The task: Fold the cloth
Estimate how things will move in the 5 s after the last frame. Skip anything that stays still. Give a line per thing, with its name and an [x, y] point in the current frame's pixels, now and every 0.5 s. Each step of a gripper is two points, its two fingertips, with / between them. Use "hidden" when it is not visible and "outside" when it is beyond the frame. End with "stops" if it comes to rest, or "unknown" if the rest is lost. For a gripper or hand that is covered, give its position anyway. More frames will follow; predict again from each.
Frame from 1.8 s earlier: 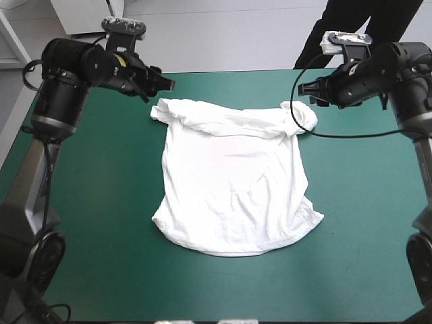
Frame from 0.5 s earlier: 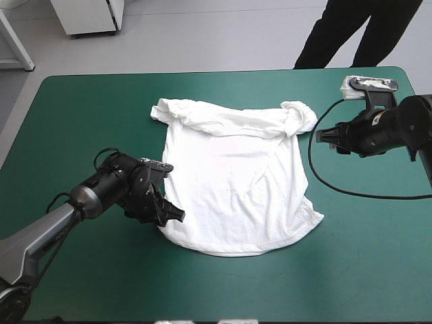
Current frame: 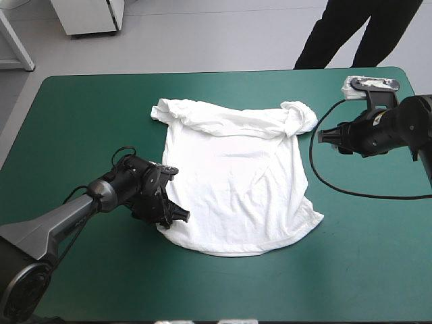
white T-shirt: [235, 178] [235, 178] [235, 178] [235, 177] [233, 171] [227, 152] [221, 132] [220, 124] [223, 103] [220, 60] [221, 72]
left gripper: [157, 223]/[167, 227] [160, 225]/[168, 227] [164, 226]/[168, 227] [165, 226]/[168, 227] [165, 226]/[168, 227] outside outside outside outside outside [173, 57]/[177, 57]
right gripper: [341, 151]/[365, 154] [326, 184]/[348, 186] [310, 218]/[331, 218] [302, 221]/[317, 223] [308, 219]/[313, 219] outside outside outside outside outside [294, 63]/[298, 63]

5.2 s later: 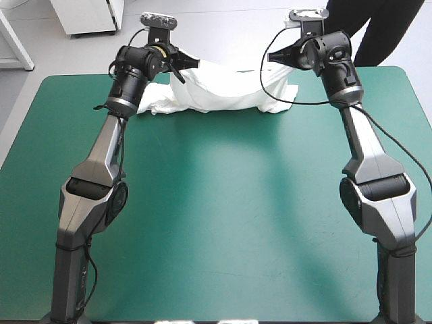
white T-shirt: [221, 86] [224, 98] [225, 109] [225, 136] [225, 172] [224, 185] stops
left gripper: [173, 57]/[177, 57] [177, 88]/[180, 89] [177, 119]/[180, 120] [155, 172]/[158, 172] [144, 232]/[148, 233] [133, 248]/[142, 250] [106, 214]/[135, 219] [92, 156]/[126, 158] [112, 160]/[140, 163] [132, 165]/[153, 168] [142, 167]/[157, 168]
right gripper: [294, 63]/[298, 63] [284, 104]/[288, 104] [288, 137]/[292, 137] [305, 177]/[309, 177] [320, 229]/[324, 229] [322, 242]/[331, 242] [319, 202]/[347, 202] [324, 143]/[354, 143] [323, 137]/[350, 138] [321, 131]/[346, 133] [320, 130]/[343, 132]

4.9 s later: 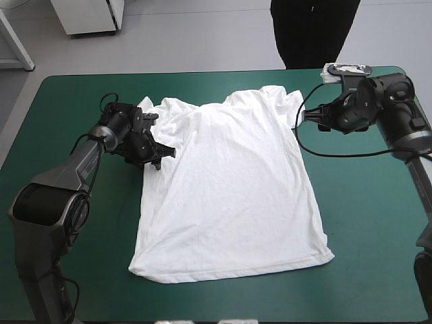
white T-shirt: [225, 188] [225, 188] [225, 188] [225, 188] [224, 185] [223, 176] [221, 152] [217, 121] [220, 96] [225, 73] [227, 100]
left gripper: [140, 167]/[159, 169] [148, 166]/[151, 167] [148, 166]/[151, 167] [148, 166]/[151, 167] [146, 160]/[150, 162] [139, 136]/[143, 138] [124, 104]/[128, 106] [105, 68]/[109, 69] [115, 46]/[119, 47] [131, 28]/[135, 29] [138, 80]/[141, 81]
right gripper: [321, 129]/[344, 132] [316, 134]/[339, 135] [301, 136]/[322, 137] [294, 148]/[311, 148] [290, 152]/[303, 150] [293, 130]/[300, 130] [304, 104]/[308, 104] [319, 75]/[323, 75] [316, 55]/[320, 55] [310, 39]/[314, 39] [310, 90]/[314, 90]

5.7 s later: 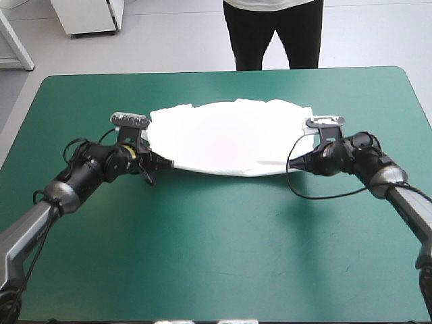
white T-shirt: [229, 138] [228, 156] [226, 175] [224, 189] [224, 189] [224, 189] [224, 189] [226, 188] stops
left gripper: [146, 153]/[150, 153] [138, 172]/[148, 173] [130, 192]/[146, 193] [119, 201]/[139, 203] [99, 181]/[120, 181] [115, 185]/[127, 186] [128, 188]/[132, 189] [156, 171]/[160, 173] [176, 186]/[182, 187] [171, 175]/[188, 176] [161, 168]/[182, 171]
right gripper: [310, 161]/[314, 161] [309, 179]/[320, 180] [307, 197]/[325, 199] [309, 205]/[332, 207] [320, 180]/[344, 182] [330, 182]/[354, 184] [340, 184]/[363, 186] [340, 184]/[363, 186] [340, 184]/[363, 186] [340, 184]/[363, 186] [331, 169]/[352, 171]

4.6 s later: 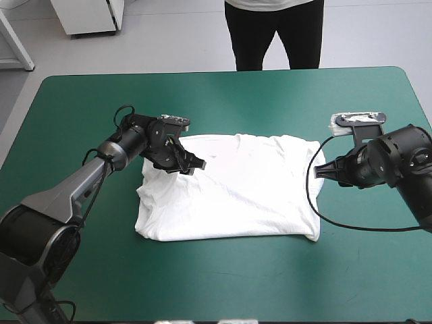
left gripper: [170, 171]/[190, 173] [157, 167]/[179, 171] [127, 158]/[149, 160] [93, 148]/[115, 146] [94, 148]/[117, 146] [95, 149]/[118, 147] [97, 149]/[120, 148] [100, 151]/[122, 150] [106, 182]/[129, 182] [112, 212]/[135, 213] [126, 224]/[146, 227]
right gripper: [340, 184]/[363, 186] [327, 163]/[348, 165] [318, 158]/[339, 159] [314, 162]/[334, 161] [317, 166]/[330, 164] [311, 167]/[317, 166] [277, 170]/[290, 169] [245, 174]/[266, 173] [276, 187]/[299, 188] [308, 200]/[333, 203] [313, 202]/[337, 205]

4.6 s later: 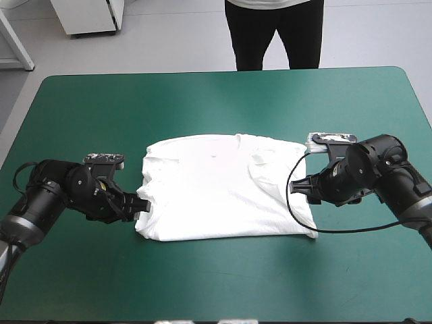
white T-shirt: [225, 188] [225, 188] [225, 188] [226, 188] [226, 188] [226, 188] [225, 182] [225, 161] [227, 147] stops
left gripper: [113, 216]/[136, 217] [128, 225]/[147, 228] [141, 230]/[152, 232] [148, 231]/[152, 232] [148, 231]/[152, 232] [148, 231]/[152, 232] [147, 217]/[151, 218] [150, 167]/[154, 168] [160, 135]/[164, 136] [159, 132]/[167, 133] [170, 124]/[186, 128]
right gripper: [312, 202]/[337, 205] [313, 202]/[337, 205] [315, 203]/[339, 206] [313, 210]/[335, 213] [302, 223]/[322, 225] [297, 228]/[309, 229] [299, 215]/[303, 216] [298, 168]/[302, 169] [298, 135]/[302, 136] [291, 133]/[300, 134] [296, 121]/[315, 123]

